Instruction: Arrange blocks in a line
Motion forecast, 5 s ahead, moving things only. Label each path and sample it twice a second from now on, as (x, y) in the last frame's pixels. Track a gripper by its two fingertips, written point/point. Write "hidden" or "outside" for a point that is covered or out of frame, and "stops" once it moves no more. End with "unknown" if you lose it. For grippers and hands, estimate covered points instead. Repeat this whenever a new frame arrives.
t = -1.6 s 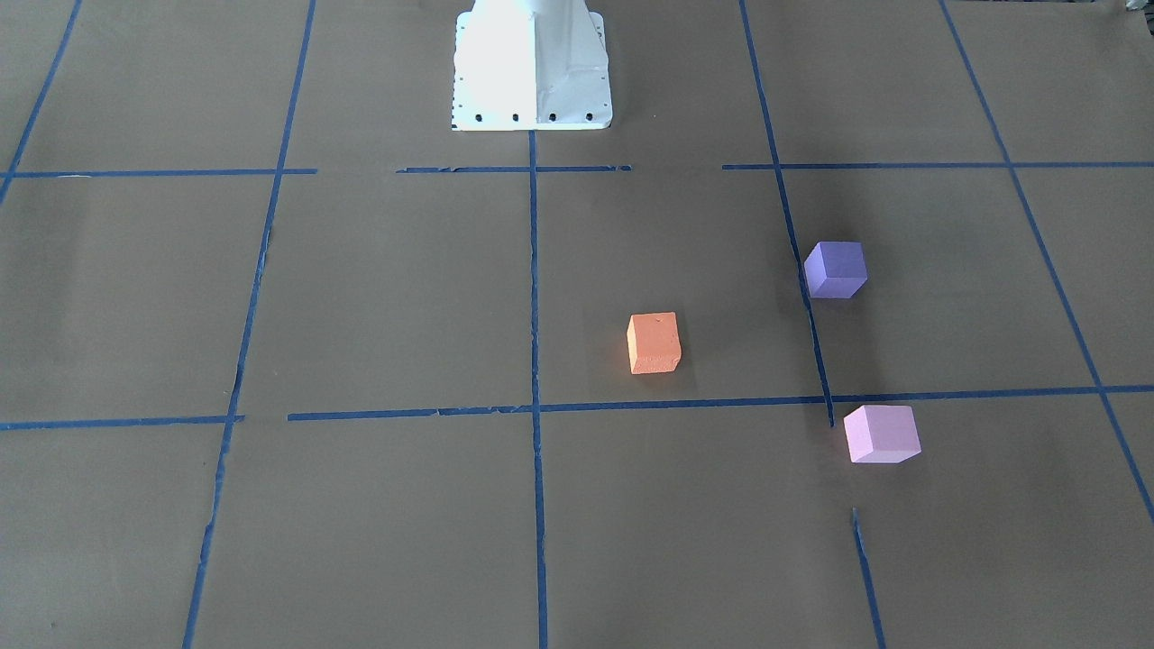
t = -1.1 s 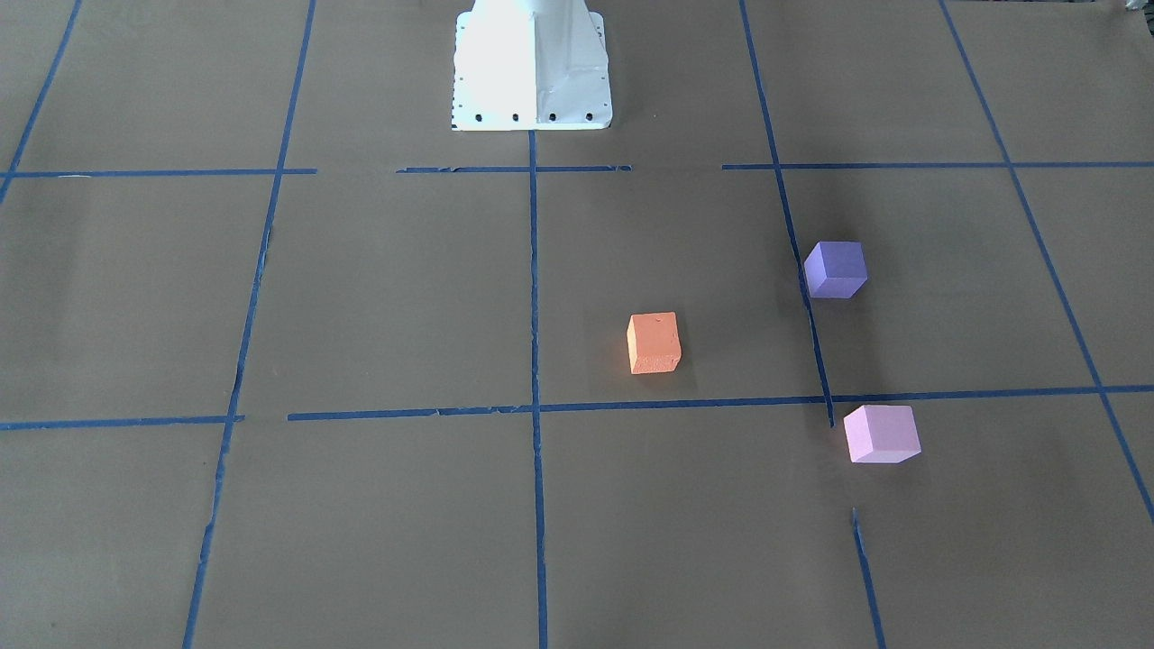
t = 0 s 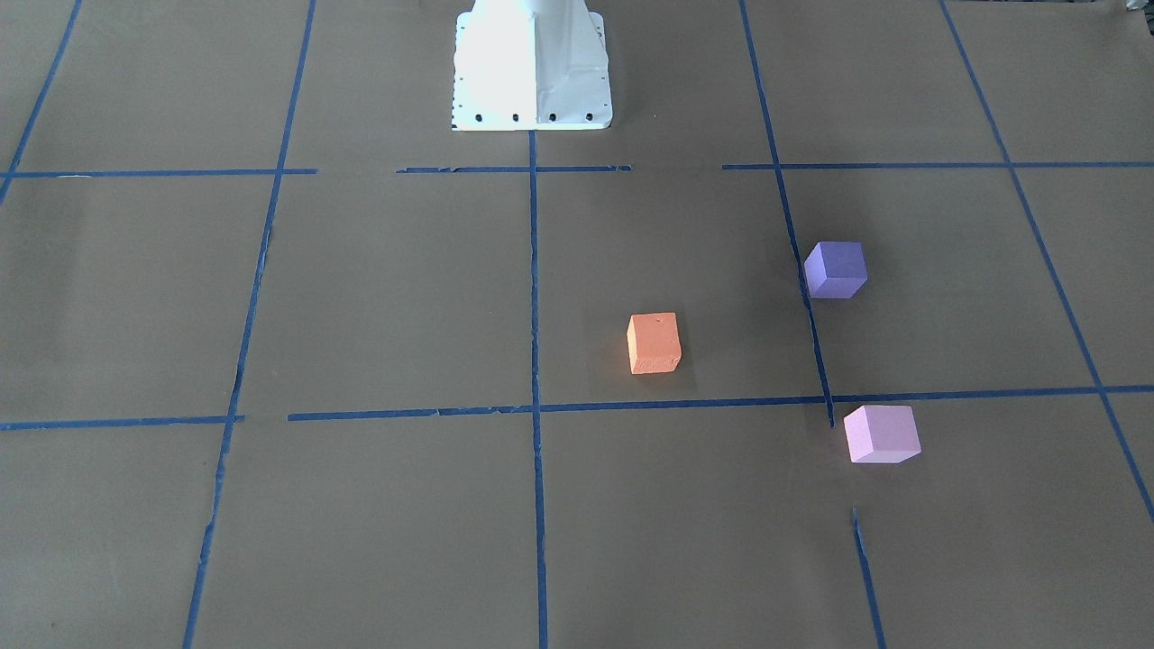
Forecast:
robot's left gripper: outside (1074, 318)/(1001, 295) (872, 308)/(802, 290) (750, 297)/(683, 284) (729, 301)/(663, 288) (701, 316)/(637, 306) (691, 337)/(627, 332) (688, 339)/(624, 341) (680, 336)/(618, 340) (680, 347)/(621, 351) (673, 350)/(627, 353)

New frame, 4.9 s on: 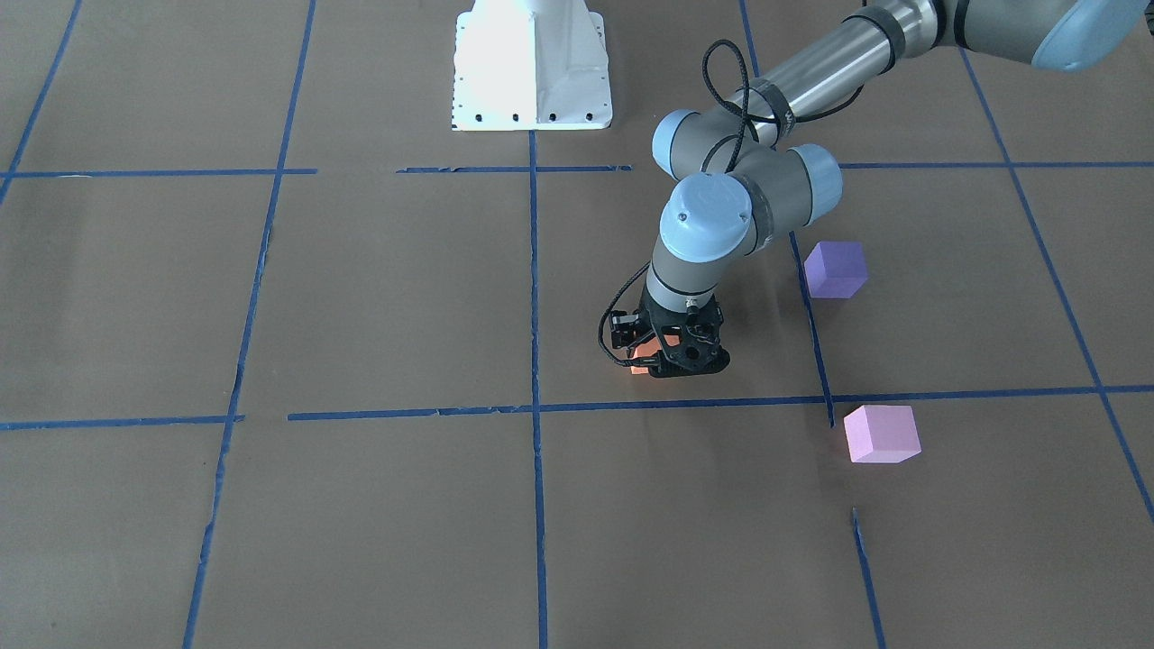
orange block: (655, 343) (699, 338) (751, 334) (846, 337) (856, 341) (865, 345) (869, 347) (864, 345) stops
robot's left gripper: (676, 350)/(625, 353) (684, 338)/(646, 340) (771, 337)/(732, 338) (866, 342)/(827, 342) (892, 345)/(856, 345) (892, 358)/(857, 357) (886, 356)/(851, 356) (880, 353)/(846, 353) (870, 349)/(836, 348) stops

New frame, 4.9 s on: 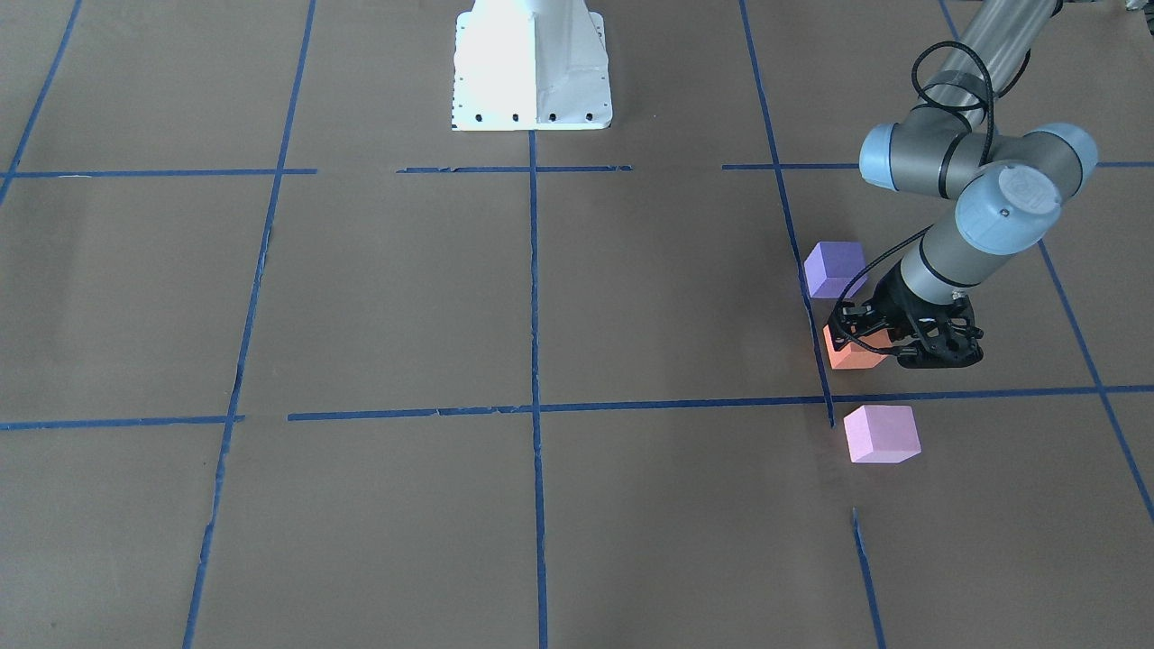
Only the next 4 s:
robot's left gripper: (872, 348)/(836, 348) (885, 341)/(825, 340) (915, 314)/(850, 312) (999, 317)/(927, 309) outside/(1099, 292) outside outside outside outside

